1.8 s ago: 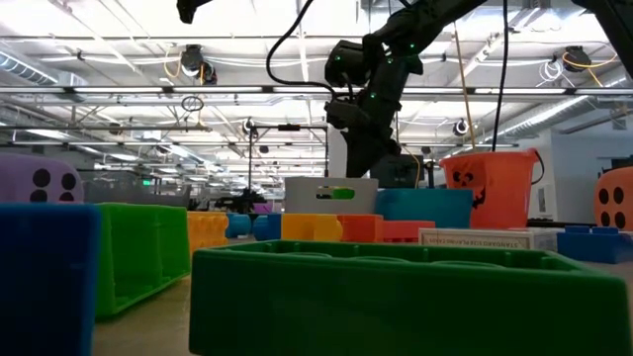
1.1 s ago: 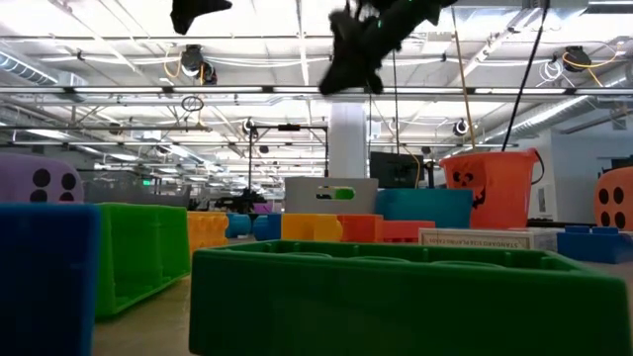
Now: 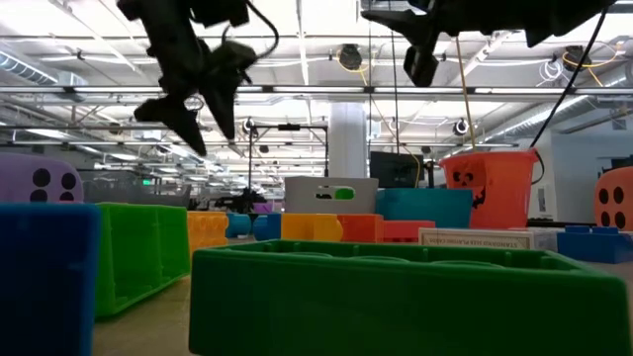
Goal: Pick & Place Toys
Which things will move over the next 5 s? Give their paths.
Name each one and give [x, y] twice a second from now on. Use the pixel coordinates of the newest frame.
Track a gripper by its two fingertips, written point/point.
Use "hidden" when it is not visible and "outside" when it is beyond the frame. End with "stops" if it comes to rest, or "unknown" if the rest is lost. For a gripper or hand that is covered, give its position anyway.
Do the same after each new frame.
light blue toy block: [235, 224] [236, 224] [238, 224] [239, 224] [240, 223] [241, 223] [222, 217] [202, 210] [272, 103] [312, 41] [340, 1]
robot's left gripper: [204, 156]/[231, 141] [198, 199]/[228, 187] [207, 214]/[236, 199] [212, 222]/[240, 206] [228, 228]/[252, 213] [241, 220]/[243, 219] [227, 206]/[228, 206] [211, 205]/[212, 205] [267, 103]/[268, 102] [311, 2]/outside outside
robot's right gripper: outside/[362, 11] outside/[366, 6] outside/[366, 6] outside/[366, 9] outside/[366, 11] outside/[366, 12] outside/[367, 14] outside/[367, 14] outside/[359, 12] outside/[350, 31] outside/[342, 13]

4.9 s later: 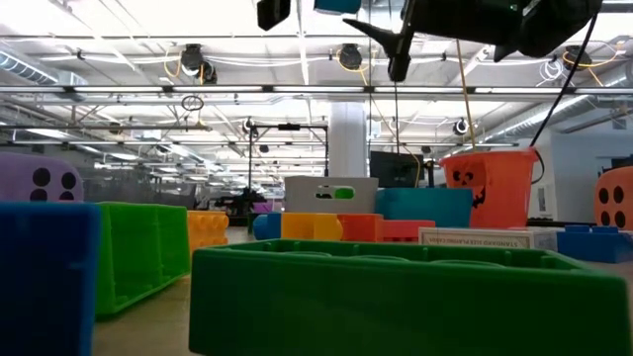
light blue toy block: [337, 1] [350, 3] [351, 1] [348, 6] [339, 26] [331, 102] [327, 166] [335, 182] [336, 194] [334, 199] [331, 202]
robot's right gripper: outside/[343, 15] outside/[342, 15] outside/[343, 10] outside/[346, 17] [334, 11]/[336, 30] [308, 91]/[314, 102] [324, 164]/[331, 170] [333, 179]/[341, 182] [333, 194]/[342, 196] [331, 195]/[343, 197] [317, 124]/[329, 131]

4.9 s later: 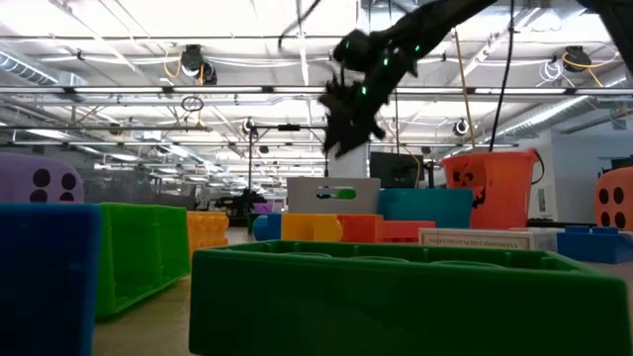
robot's right gripper: [322, 149]/[334, 154] [293, 46]/[303, 63] [274, 3]/[280, 28] [327, 8]/[322, 39] [423, 39]/[415, 61] [486, 61]/[483, 72] [549, 107]/[544, 122] [569, 137]/[565, 157] [538, 99]/[538, 100] [542, 60]/[541, 61] [541, 86]/[538, 100]

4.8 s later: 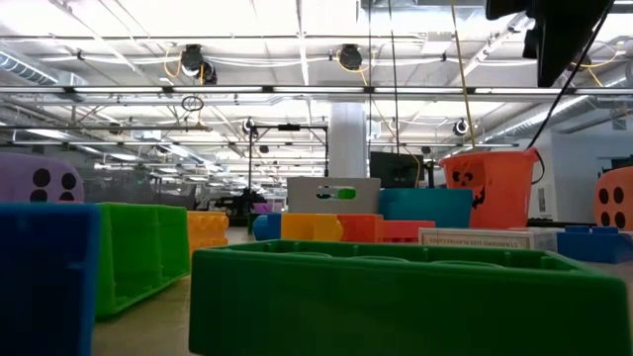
robot's right gripper: [544, 81]/[542, 88] [553, 102]/[548, 121] [564, 122]/[559, 147] [552, 125]/[548, 152] [513, 95]/[505, 135] [539, 101]/[524, 145] [564, 186]/[545, 193] [562, 211]/[551, 208] [573, 225]/[561, 221] [583, 241]/[568, 234] [589, 244]/[568, 236]

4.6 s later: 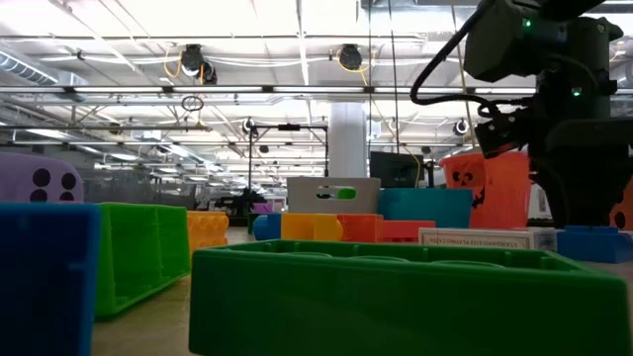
playing card box: [556, 239] [559, 239] [562, 239] [551, 218] [488, 131] [409, 49] [411, 55] [419, 62] [412, 58] [406, 55] [392, 51]
robot's left gripper: outside outside outside outside outside [333, 16]/outside [382, 43]/[393, 19] [379, 49]/[390, 26] [379, 52]/[390, 29] [375, 60]/[386, 38] [374, 61]/[385, 40]
robot's right gripper: [583, 242]/[567, 235] [590, 244]/[567, 236] [593, 244]/[570, 236] [574, 225]/[559, 223] [491, 116]/[479, 140] [410, 47]/[409, 66] [413, 55]/[412, 71] [421, 64]/[420, 77] [413, 59]/[413, 74] [409, 55]/[409, 71] [396, 51]/[398, 67]

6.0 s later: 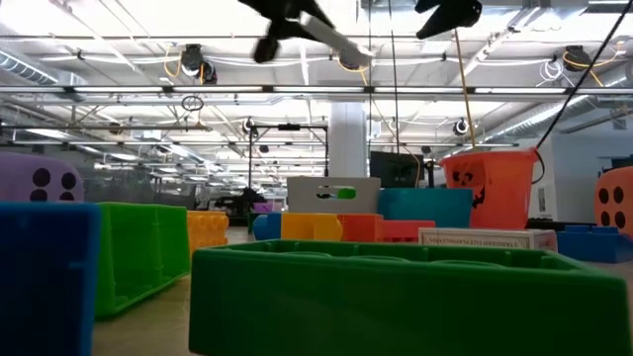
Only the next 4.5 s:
playing card box: [335, 40] [189, 76] [167, 96] [155, 121] [138, 165] [134, 176] [133, 180] [130, 187] [129, 193] [130, 197]
robot's left gripper: [327, 39]/[332, 29] [192, 71]/[198, 67] [164, 87]/[171, 85] [156, 112]/[161, 110] [133, 161]/[139, 160] [138, 166]/[144, 165] [139, 167]/[145, 166] [140, 169]/[146, 168] [136, 181]/[142, 180] [132, 181]/[144, 180]
robot's right gripper: [414, 12]/[417, 38] [419, 54]/[428, 80] [404, 44]/[410, 86] [404, 46]/[409, 86] [401, 49]/[408, 87] stops

